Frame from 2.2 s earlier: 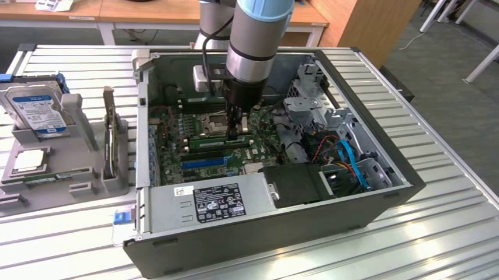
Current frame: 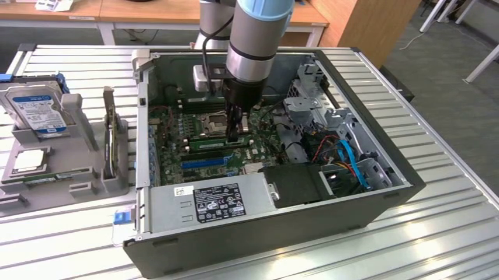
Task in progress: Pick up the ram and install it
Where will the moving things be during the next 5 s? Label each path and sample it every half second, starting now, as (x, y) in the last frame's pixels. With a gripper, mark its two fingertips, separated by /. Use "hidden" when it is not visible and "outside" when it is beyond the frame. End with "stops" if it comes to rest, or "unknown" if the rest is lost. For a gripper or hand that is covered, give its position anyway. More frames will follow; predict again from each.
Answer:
black robot gripper: (232, 142)/(232, 139) (233, 140)/(233, 137) (233, 138)/(233, 136) (233, 136)/(233, 134) (234, 134)/(234, 132) (234, 132)/(234, 130) stops

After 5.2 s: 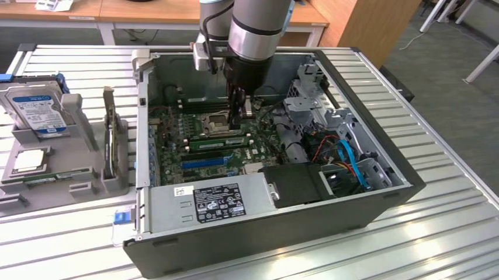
black robot gripper: (234, 129)/(234, 127) (234, 127)/(234, 125) (235, 126)/(235, 123) (235, 123)/(235, 121) (236, 121)/(236, 119) (236, 119)/(236, 117) (236, 117)/(236, 115) (237, 114)/(237, 112) (237, 112)/(237, 109) (238, 109)/(238, 107) (238, 107)/(238, 104)

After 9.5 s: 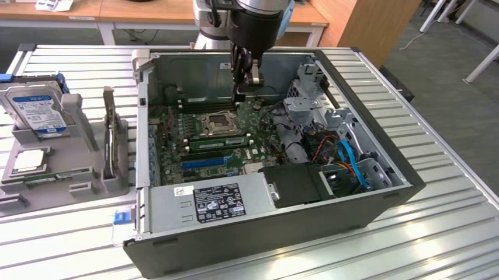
black robot gripper: (239, 102)/(239, 100) (239, 102)/(239, 100) (241, 101)/(241, 99) (243, 101)/(243, 99) (246, 101)/(246, 99) (252, 101)/(252, 98) (257, 101)/(257, 98) (257, 101)/(257, 99) (257, 102)/(257, 100) stops

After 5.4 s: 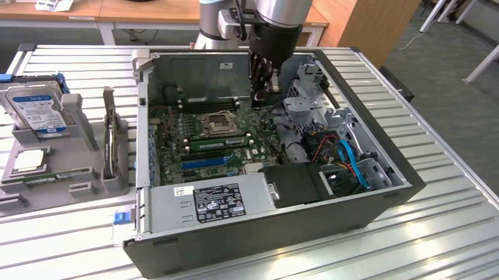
black robot gripper: (256, 107)/(256, 105) (255, 110)/(255, 107) (255, 112)/(255, 110) (254, 115)/(254, 113) (254, 117)/(254, 115) (253, 119)/(253, 117) (253, 122)/(253, 119) (252, 123)/(252, 121) (252, 125)/(252, 123) (251, 127)/(251, 125) (251, 129)/(251, 127)

